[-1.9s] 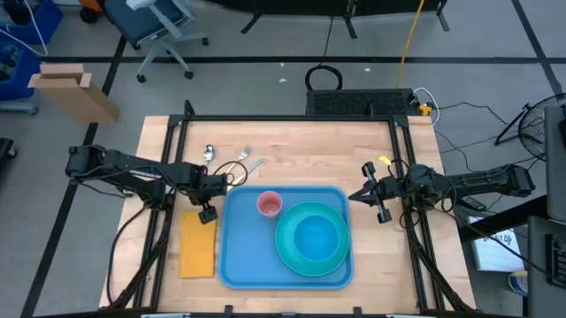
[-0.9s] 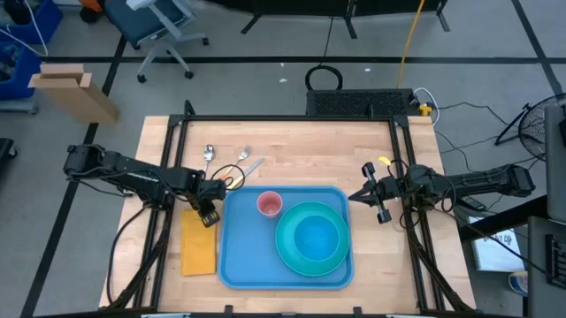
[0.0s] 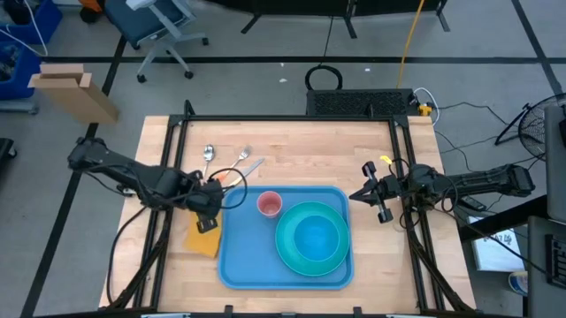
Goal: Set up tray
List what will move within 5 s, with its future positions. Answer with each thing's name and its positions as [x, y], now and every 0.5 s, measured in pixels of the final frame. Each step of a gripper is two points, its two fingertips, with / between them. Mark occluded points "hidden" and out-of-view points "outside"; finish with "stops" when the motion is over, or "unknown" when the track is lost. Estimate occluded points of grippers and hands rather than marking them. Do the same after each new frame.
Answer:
yellow napkin: [203, 229] [209, 235] [215, 243] [226, 257] [237, 252] [244, 243] [237, 248] [228, 257] [232, 248] [242, 238] [233, 256]
robot's left gripper: [214, 204]/[214, 205] [214, 212]/[214, 212] [218, 232]/[218, 232] [229, 247]/[229, 248] [241, 243]/[241, 243] [241, 223]/[241, 224] [236, 234]/[236, 235] [226, 246]/[226, 246] [231, 237]/[232, 238] [231, 224]/[231, 224] [228, 241]/[228, 241]

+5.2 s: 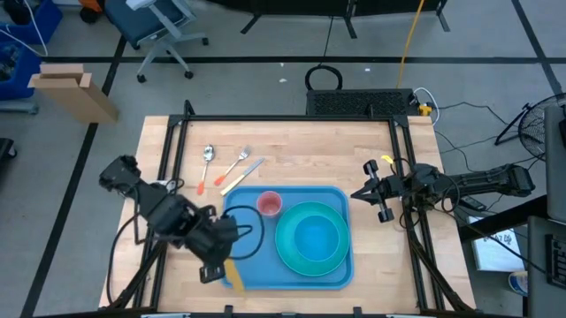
yellow napkin: [228, 266] [229, 269] [239, 258] [243, 247] [244, 243] stops
robot's left gripper: [223, 251]/[223, 252] [228, 258]/[228, 258] [233, 239]/[233, 239] [243, 218]/[243, 223] [243, 234]/[242, 240] [236, 256]/[236, 256] [236, 266]/[236, 266] [240, 270]/[240, 270] [245, 237]/[244, 242] [240, 206]/[238, 221] [239, 206]/[237, 220]

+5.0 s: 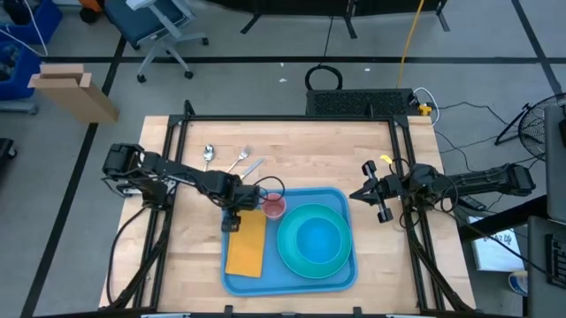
robot's left gripper: [239, 206]/[237, 220] [236, 213]/[236, 214] [231, 218]/[231, 219] [231, 214]/[231, 221] [228, 205]/[228, 220] [244, 192]/[244, 196] [237, 167]/[237, 167] [226, 163]/[226, 163] [205, 152]/[208, 154] [200, 163]/[208, 166] [202, 168]/[212, 171]
robot's right gripper: [351, 195]/[351, 195] [351, 195]/[351, 195] [351, 195]/[351, 195] [351, 195]/[351, 195] [351, 195]/[351, 195] [350, 195]/[350, 195] [345, 189]/[345, 189] [345, 176]/[345, 176] stops

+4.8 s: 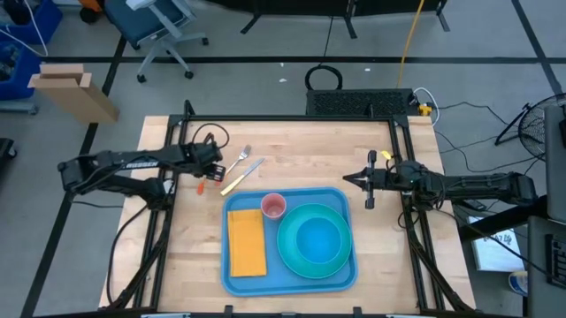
orange-handled spoon: [205, 170] [207, 171] [211, 175] [223, 194] [235, 212] [245, 228] [249, 233] [254, 238] stops
robot's left gripper: [204, 168]/[214, 171] [202, 169]/[210, 172] [207, 172]/[208, 172] [218, 162]/[219, 162] [230, 188]/[231, 188] [248, 231]/[249, 231] [251, 239]/[251, 239] [254, 241]/[255, 241] [255, 241]/[255, 241] stops

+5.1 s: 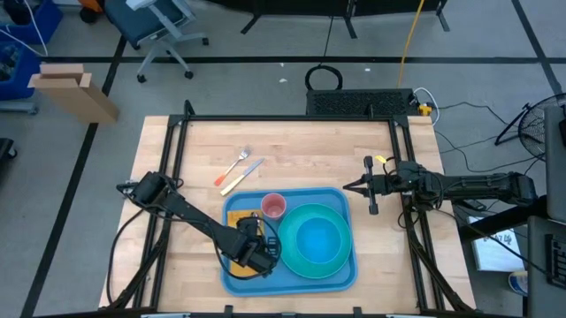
robot's left gripper: [255, 241]/[260, 241] [219, 207]/[225, 209] [223, 176]/[227, 178] [231, 158]/[234, 161] [239, 176]/[241, 180] [240, 175]/[242, 179] [236, 173]/[239, 176] [238, 181]/[240, 185] [242, 187]/[244, 190] [244, 178]/[245, 181] [234, 178]/[236, 183]

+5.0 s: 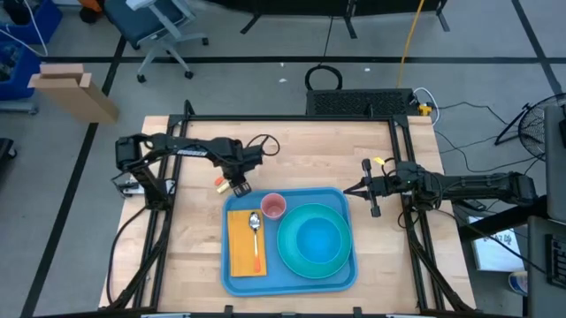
cream-handled knife: [240, 176] [240, 176] [240, 176] [246, 171] [240, 166] [238, 192] [245, 227] [250, 240] stops
robot's left gripper: [234, 178]/[236, 183] [231, 171]/[238, 183] [231, 178]/[236, 186] [241, 175]/[242, 177] [237, 162]/[238, 164] [230, 204]/[232, 205] [247, 240]/[250, 241] [251, 251]/[253, 251] [245, 248]/[247, 248] [246, 250]/[249, 250] [246, 253]/[249, 253]

